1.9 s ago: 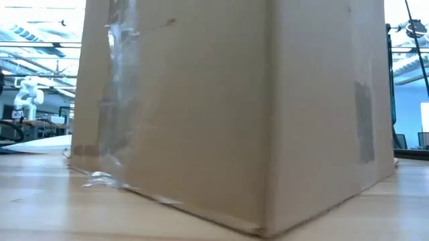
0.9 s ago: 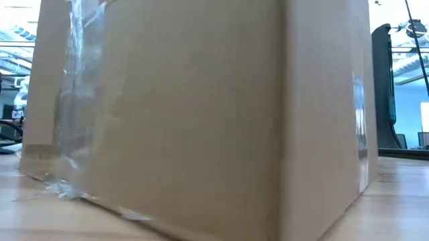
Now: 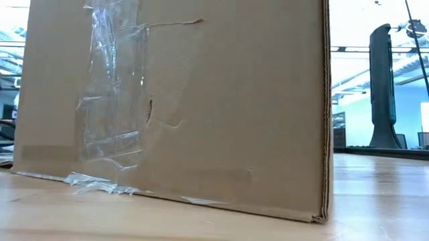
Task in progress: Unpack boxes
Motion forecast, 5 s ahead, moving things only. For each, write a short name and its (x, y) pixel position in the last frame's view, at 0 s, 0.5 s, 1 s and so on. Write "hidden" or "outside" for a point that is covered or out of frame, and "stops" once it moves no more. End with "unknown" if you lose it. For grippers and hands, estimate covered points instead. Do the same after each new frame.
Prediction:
brown cardboard box: (182, 99) (185, 98) (180, 99) (162, 104) (161, 106) (162, 106) (163, 106) (171, 111) (180, 116) (183, 117) (186, 118)

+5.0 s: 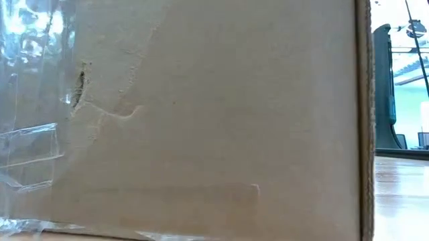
brown cardboard box: (186, 118) (209, 120) (205, 119) (203, 118) (193, 118) (176, 119) (160, 112) (159, 112) (159, 111) (158, 110) (163, 108)

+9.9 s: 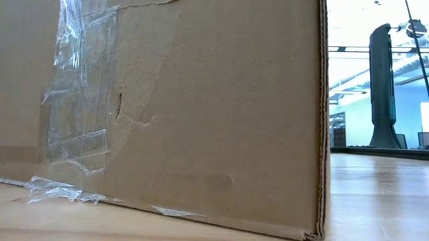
brown cardboard box: (168, 107) (168, 107) (168, 105) (171, 100) (171, 95) (166, 92) (161, 89) (164, 87) (173, 86) (182, 85) (186, 85)

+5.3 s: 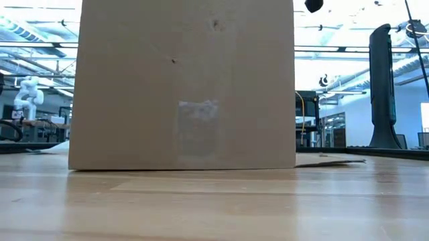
brown cardboard box: (186, 85) (178, 84) (186, 84) (195, 83) (210, 84) stops

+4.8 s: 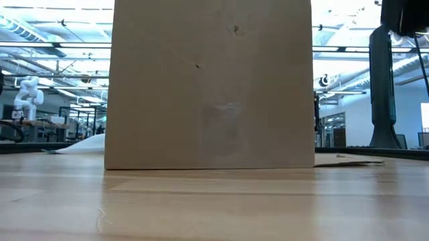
brown cardboard box: (212, 85) (212, 85) (212, 85) (212, 85) (214, 85) (218, 85) (224, 86) (217, 86) (209, 86) (200, 86) (200, 86)

